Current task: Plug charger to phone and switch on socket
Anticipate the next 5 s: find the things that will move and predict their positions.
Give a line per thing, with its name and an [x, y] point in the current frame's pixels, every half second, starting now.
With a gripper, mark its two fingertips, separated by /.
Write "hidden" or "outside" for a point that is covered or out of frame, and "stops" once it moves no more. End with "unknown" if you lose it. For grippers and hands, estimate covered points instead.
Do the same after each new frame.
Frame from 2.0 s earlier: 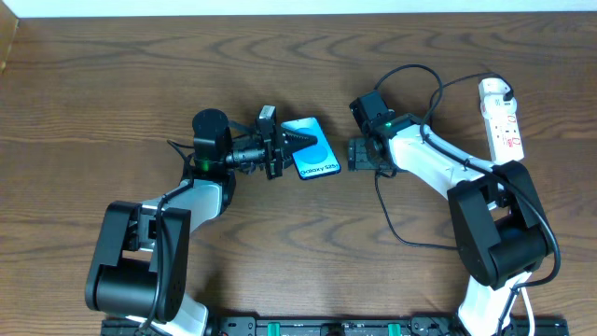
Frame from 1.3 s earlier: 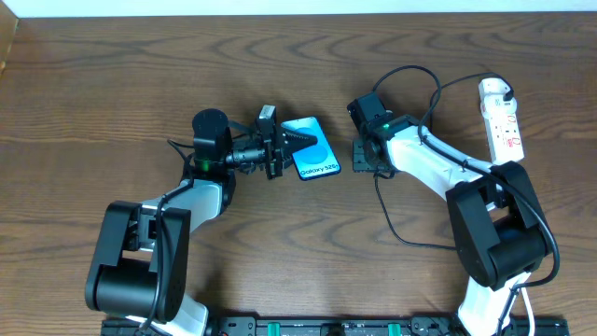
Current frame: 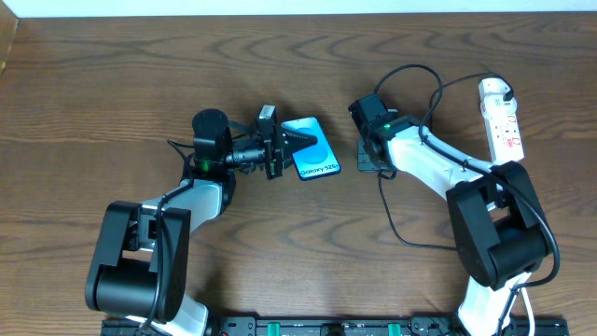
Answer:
blue-screen Galaxy phone: [311, 148] [310, 146] [309, 135] [306, 124] [303, 116] [304, 118] stops
black charging cable: [440, 170] [441, 172] [439, 175] [435, 180] [436, 181] [434, 180] stops
left gripper: [317, 140]/[313, 147] [318, 136]/[313, 143] [316, 126]/[312, 133] [314, 115]/[310, 123] [311, 108]/[307, 117] [312, 109]/[308, 118] stops
right gripper: [365, 159]/[382, 159] [373, 167]/[379, 165] [368, 181]/[372, 176] [344, 197]/[348, 192] [355, 205]/[360, 200] [346, 200]/[351, 196] [340, 196]/[345, 193] [337, 197]/[342, 193] [336, 194]/[342, 190] [336, 192]/[342, 188] [330, 187]/[336, 183]

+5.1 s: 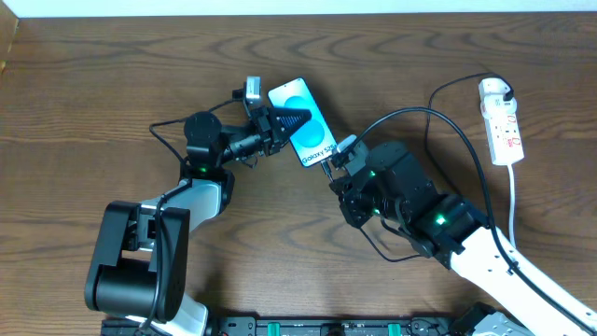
blue-screen Galaxy phone: [303, 122] [305, 124] [305, 125] [302, 119] [307, 113] [309, 110] [318, 121] [315, 116] [310, 111] [308, 105] [312, 103]
left gripper: [312, 114]/[308, 122] [315, 116]/[310, 124] [314, 117]/[310, 125] [312, 112]/[307, 121] [319, 110]/[313, 117] [322, 114]/[316, 120] [331, 125]/[324, 130] [329, 119]/[323, 125] [325, 114]/[319, 120] [322, 108]/[317, 115] [326, 105]/[320, 112]
right gripper: [329, 186]/[335, 182] [326, 180]/[332, 176] [325, 183]/[332, 179] [319, 178]/[326, 174] [315, 174]/[322, 171] [329, 167]/[336, 164] [336, 185]/[346, 180] [331, 186]/[343, 181] [330, 167]/[338, 164] [337, 169]/[352, 166] [362, 187]/[396, 185]

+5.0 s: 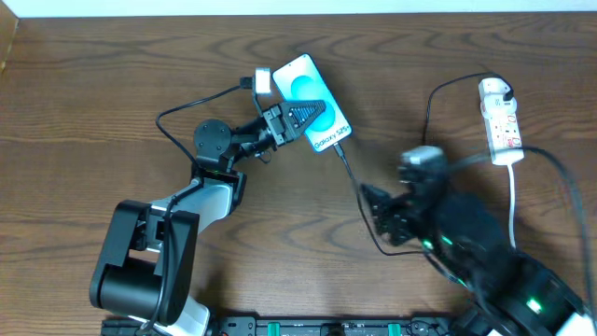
blue-screen Galaxy phone: [312, 103] [351, 84] [358, 108] [358, 142] [356, 150] [353, 149] [353, 150] [354, 149] [353, 148] stops
black charging cable: [432, 172] [437, 165] [439, 171] [439, 180] stops
left gripper: [326, 105]/[320, 112] [363, 87]/[357, 93] [369, 111]/[363, 115] [367, 147]/[361, 147] [367, 154]/[359, 154] [366, 152]/[358, 153] [367, 151]/[359, 153] [368, 149]/[360, 152] [368, 147]/[360, 151] [367, 145]/[360, 149] [366, 142]/[359, 147]
right gripper: [362, 187]/[396, 185] [419, 174]/[461, 176] [421, 170]/[467, 172] [410, 168]/[459, 169] [393, 165]/[440, 166] [383, 163]/[428, 165] [378, 165]/[422, 166] [374, 166]/[419, 167] [372, 167]/[417, 168] stops

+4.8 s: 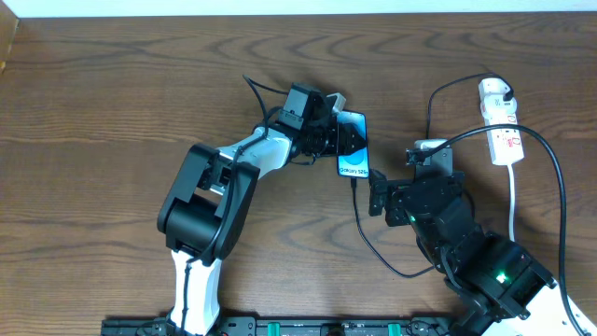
left gripper: [367, 143]/[359, 147] [366, 140]/[358, 147] [351, 132]/[345, 141] [262, 108]/[256, 121] [204, 131]/[207, 164] [199, 177]/[203, 214] [196, 204]/[201, 244] [153, 233]/[189, 245] [131, 262]/[186, 257] [138, 287]/[193, 282] outside
right gripper: [371, 169]/[416, 168] [365, 171]/[407, 165] [356, 175]/[397, 166] [343, 174]/[383, 164] [345, 170]/[366, 166] [433, 157]/[444, 158] [509, 139]/[514, 143] [511, 117]/[515, 120] [510, 102]/[513, 105] [504, 100]/[507, 103] [501, 102]/[504, 105]

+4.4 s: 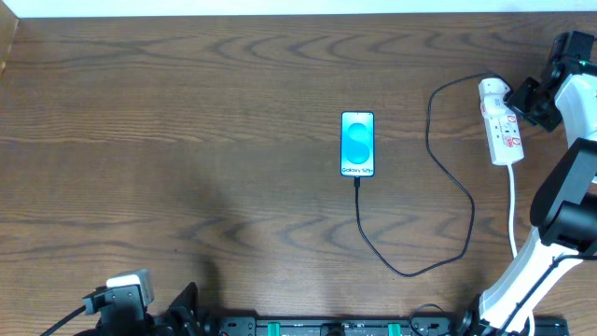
right gripper: [505, 100]/[507, 103] [502, 102]/[505, 105] [499, 104]/[502, 107] [496, 107]/[499, 109] [492, 108]/[494, 111] [487, 110]/[490, 113] [519, 102]/[522, 106] [562, 74]/[566, 78] [581, 55]/[585, 58] [568, 62]/[572, 66] [554, 67]/[557, 71]

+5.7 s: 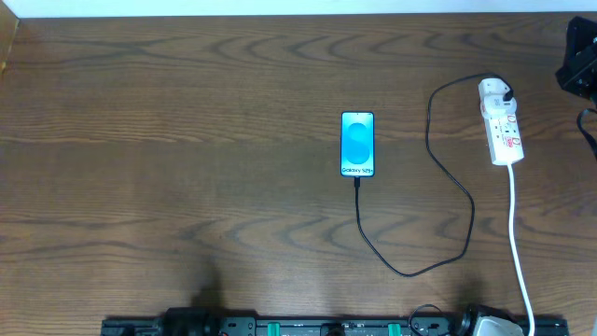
left gripper: outside outside [149, 228]/[195, 224] [152, 213]/[197, 209] [155, 198]/[199, 195] [159, 188]/[202, 185] [165, 187]/[206, 183] [171, 187]/[211, 185] stops
right gripper: [556, 74]/[560, 77] [568, 48]/[573, 48] [578, 27]/[584, 24] [580, 28]/[586, 25] [582, 29]/[588, 26] [583, 29]/[590, 27] [583, 29]/[590, 26] [585, 30]/[591, 27] [585, 30]/[591, 27] [585, 30]/[591, 27] [574, 32]/[581, 29]

